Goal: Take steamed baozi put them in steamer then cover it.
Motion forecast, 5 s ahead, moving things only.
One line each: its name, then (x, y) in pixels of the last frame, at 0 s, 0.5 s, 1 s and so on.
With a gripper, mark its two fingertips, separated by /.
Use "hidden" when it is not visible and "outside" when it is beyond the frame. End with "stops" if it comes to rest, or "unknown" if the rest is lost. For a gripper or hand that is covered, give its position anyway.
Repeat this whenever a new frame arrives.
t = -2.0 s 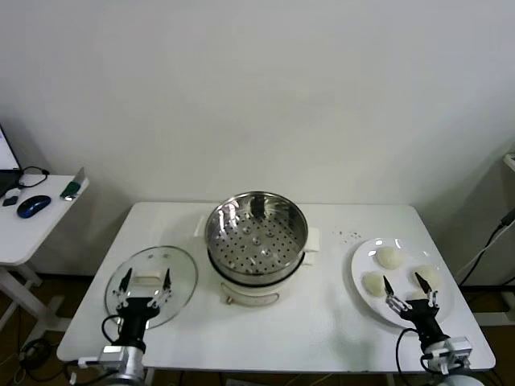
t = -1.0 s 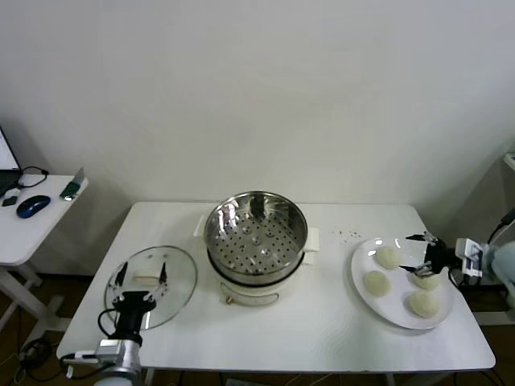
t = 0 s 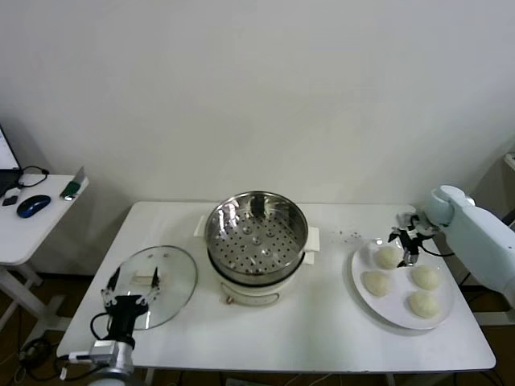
white baozi: (389, 257) (387, 257) (383, 246) (377, 229) (337, 194) (282, 190) (267, 200) (262, 212) (257, 223) stops
robot's left gripper: (117, 267)/(154, 267) (116, 271)/(153, 270) (114, 273)/(151, 272) (113, 275)/(150, 274) (119, 280)/(155, 281) (118, 281)/(155, 282) (113, 284)/(150, 286) (113, 290)/(150, 292) (112, 293)/(149, 294) (118, 290)/(155, 292) (122, 285)/(159, 288)
robot's right gripper: (390, 244)/(398, 269) (386, 246)/(394, 270) (386, 246)/(394, 267) (369, 213)/(382, 233) (314, 179)/(335, 193) (258, 191)/(283, 196) (246, 214)/(271, 215) (245, 223)/(272, 224) (250, 211)/(278, 212) (289, 189)/(315, 206) (354, 229)/(365, 256)

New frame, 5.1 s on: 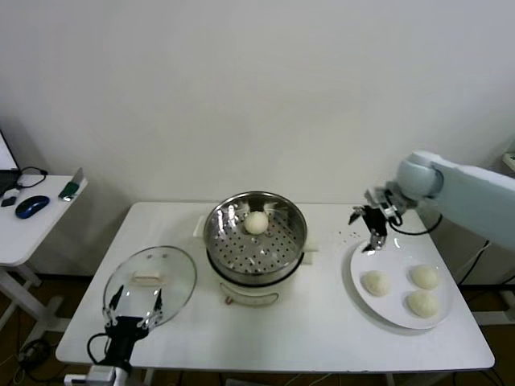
white baozi: (376, 283) (376, 283) (376, 283) (377, 281) (369, 236) (323, 230) (277, 225) (240, 223) (238, 230) (236, 238) (235, 244)
robot's left gripper: (121, 285)/(159, 288) (118, 289)/(155, 291) (120, 289)/(157, 292) (119, 290)/(157, 292) (122, 288)/(160, 291) (130, 287)/(167, 291) (131, 284)/(169, 288) (130, 280)/(167, 283) stops
robot's right gripper: (360, 239)/(370, 267) (377, 267)/(384, 294) (376, 271)/(383, 298) (378, 271)/(383, 292) (363, 213)/(366, 233) (307, 176)/(309, 197) (256, 194)/(258, 215) (241, 225)/(244, 246) (239, 232)/(243, 257) (259, 214)/(265, 240) (338, 217)/(347, 245)

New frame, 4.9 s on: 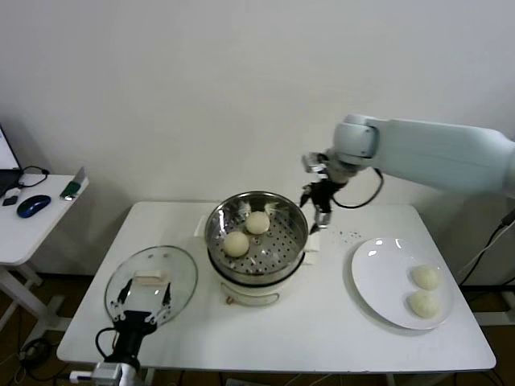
white baozi: (423, 303) (423, 303) (423, 303) (421, 301) (417, 295) (388, 257) (345, 214) (308, 233) (271, 251) (263, 258) (262, 261)
robot's left gripper: (130, 279)/(167, 282) (126, 283)/(163, 285) (129, 287)/(166, 290) (130, 288)/(167, 292) (129, 290)/(166, 293) (129, 290)/(166, 293) (128, 290)/(165, 293) stops
robot's right gripper: (322, 211)/(331, 239) (383, 251)/(393, 280) (413, 281)/(424, 311) (420, 289)/(431, 319) (416, 290)/(425, 313) (380, 240)/(396, 260) (318, 197)/(343, 205) (260, 224)/(285, 223) (253, 255)/(279, 252) (253, 264)/(284, 260) (260, 232)/(292, 234)

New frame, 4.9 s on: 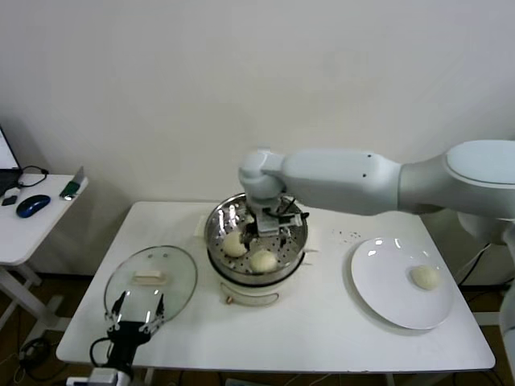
white baozi: (426, 277) (426, 277) (426, 277) (425, 277) (423, 277) (422, 277) (423, 274) (416, 258) (360, 203) (302, 199) (280, 219)
robot's left gripper: (124, 291)/(161, 293) (128, 288)/(165, 291) (130, 287)/(166, 291) (127, 294)/(164, 297) (125, 297)/(162, 300) (125, 298)/(162, 300) (125, 298)/(162, 300) (127, 298)/(164, 300) (136, 294)/(173, 298) (145, 289)/(183, 294) (144, 291)/(181, 295)
robot's right gripper: (254, 243)/(286, 242) (311, 199)/(337, 219) (389, 221)/(406, 248) (427, 255)/(441, 283) (426, 260)/(437, 287) (422, 263)/(433, 290) (423, 267)/(433, 290) (413, 249)/(420, 271) (359, 193)/(363, 214) (303, 192)/(307, 212) (283, 211)/(286, 232)

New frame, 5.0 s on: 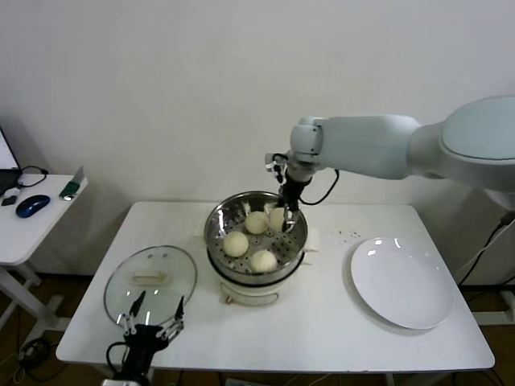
white baozi: (280, 219) (277, 233) stops
robot's left gripper: (144, 291)/(181, 295) (146, 289)/(182, 294) (146, 288)/(183, 293) (143, 283)/(180, 288) (139, 280)/(176, 286) (138, 278)/(174, 285) (129, 270)/(163, 283) (129, 259)/(151, 279) (140, 262)/(148, 283) (146, 257)/(151, 277) (148, 249)/(152, 266)
robot's right gripper: (283, 211)/(286, 232) (280, 224)/(283, 245) (281, 222)/(284, 246) (285, 200)/(287, 225) (298, 178)/(290, 204) (327, 171)/(307, 191) (359, 190)/(333, 201) (390, 225)/(362, 230) (406, 242)/(377, 244) (409, 249)/(379, 250) (406, 252)/(376, 254)

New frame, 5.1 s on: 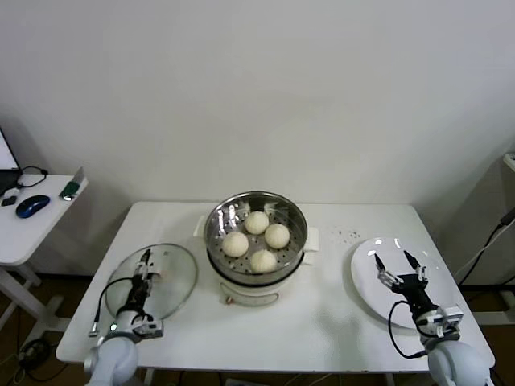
glass lid with cream handle: (151, 285) (148, 284) (134, 273) (117, 253) (177, 230) (233, 228) (254, 231) stops
robot's left gripper: (148, 249)/(152, 264) (150, 256)/(151, 260) (138, 247)/(138, 249) (115, 225)/(116, 226) (172, 201)/(173, 203) (234, 195)/(235, 197) (256, 200)/(257, 202) (259, 201)/(259, 203) (258, 203)/(259, 205) (257, 204)/(258, 206) (253, 199)/(255, 214)
robot's right gripper: (405, 252)/(375, 255) (400, 251)/(370, 253) (400, 247)/(370, 250) (397, 240)/(368, 245) (392, 238)/(363, 244) (398, 241)/(369, 247) stops

